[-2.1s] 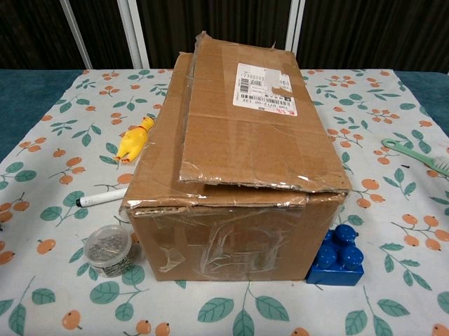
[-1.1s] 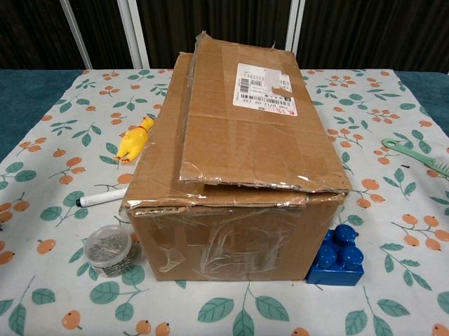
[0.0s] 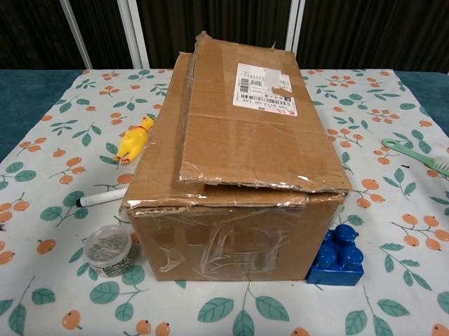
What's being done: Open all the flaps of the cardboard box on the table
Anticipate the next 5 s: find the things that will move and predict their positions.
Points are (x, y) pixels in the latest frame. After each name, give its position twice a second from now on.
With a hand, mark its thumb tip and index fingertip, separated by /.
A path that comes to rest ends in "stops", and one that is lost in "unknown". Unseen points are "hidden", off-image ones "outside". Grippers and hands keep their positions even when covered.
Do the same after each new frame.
left robot hand: outside (14, 0)/(51, 0) (64, 4)/(98, 9) (100, 18)/(133, 30) (127, 15)/(157, 29) (144, 18)/(169, 32) (156, 24)/(175, 42) (173, 17)/(191, 36) (190, 12)/(206, 26) (205, 0)/(225, 0) (235, 0)/(260, 0)

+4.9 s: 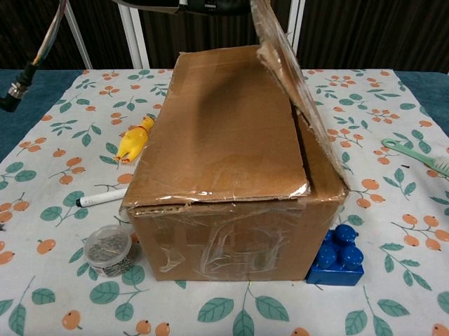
cardboard box: (236, 160) (251, 147) (261, 147) (240, 167) stops
left robot hand: (224, 0)/(249, 0) (274, 0)/(303, 0) (311, 10)/(348, 0) (321, 41)/(366, 2) (286, 15)/(326, 0) outside outside outside outside outside outside
right robot hand: outside outside outside outside outside outside outside outside (412, 5)/(391, 20) (384, 29)/(360, 45) (359, 43)/(334, 60)

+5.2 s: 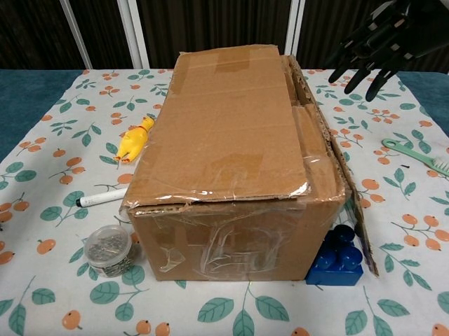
cardboard box: (240, 167) (238, 167) (228, 168) (216, 169) (217, 170) (219, 170) (219, 168) (219, 165) (218, 165) (218, 167) (217, 169)
blue toy block: (335, 256) (334, 256) (329, 257) (326, 259) stops
right robot hand: (349, 49)/(323, 66) (329, 52)/(302, 71) (314, 50)/(286, 71) (302, 41)/(274, 63) (295, 34)/(266, 58) (287, 35)/(257, 60) (275, 30)/(245, 58) (259, 10)/(230, 34) (237, 0)/(211, 8) (217, 0)/(193, 0) (200, 0)/(175, 0)

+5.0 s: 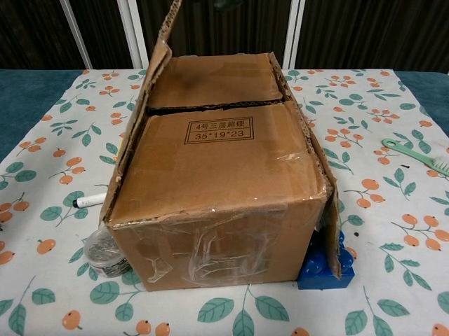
cardboard box: (217, 169) (207, 157) (192, 150) (196, 164) (206, 175) (213, 175) stops
left robot hand: outside outside outside outside outside outside outside outside outside (114, 23)/(161, 18) (173, 52)/(217, 49)
right robot hand: (200, 0)/(175, 0) outside outside outside (84, 0)/(53, 0) (137, 0)/(105, 0) outside outside outside outside outside

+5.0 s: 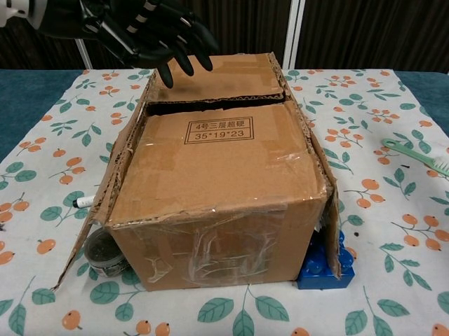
cardboard box: (213, 175) (213, 175) (213, 175) (213, 175) (213, 175) (213, 174) (213, 168) (212, 159) (216, 154) (220, 155) (219, 157)
blue toy block: (326, 260) (326, 260) (326, 260) (326, 260) (326, 260) (326, 260) (326, 260) (326, 260) (330, 276) (335, 299) (335, 299)
left robot hand: (173, 52)/(217, 49) (202, 64)/(242, 63) (209, 87)/(248, 86) (217, 99)/(254, 98) (220, 90)/(260, 96) (229, 56)/(274, 63) (236, 21)/(286, 27) (239, 1)/(297, 3) (239, 0)/(302, 0) outside outside

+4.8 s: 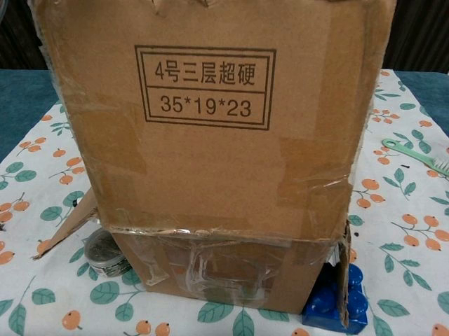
cardboard box: (220, 155) (218, 158) (220, 164) (221, 182) (218, 202) (217, 206) stops
left robot hand: outside (193, 0)/(309, 0) (184, 21)/(313, 18) (126, 85)/(256, 88) (113, 140)/(230, 147) (120, 86)/(217, 81) (110, 57)/(186, 43) outside outside outside outside
right robot hand: outside outside outside outside outside outside outside outside outside (327, 90)/(316, 7) (288, 107)/(249, 12)

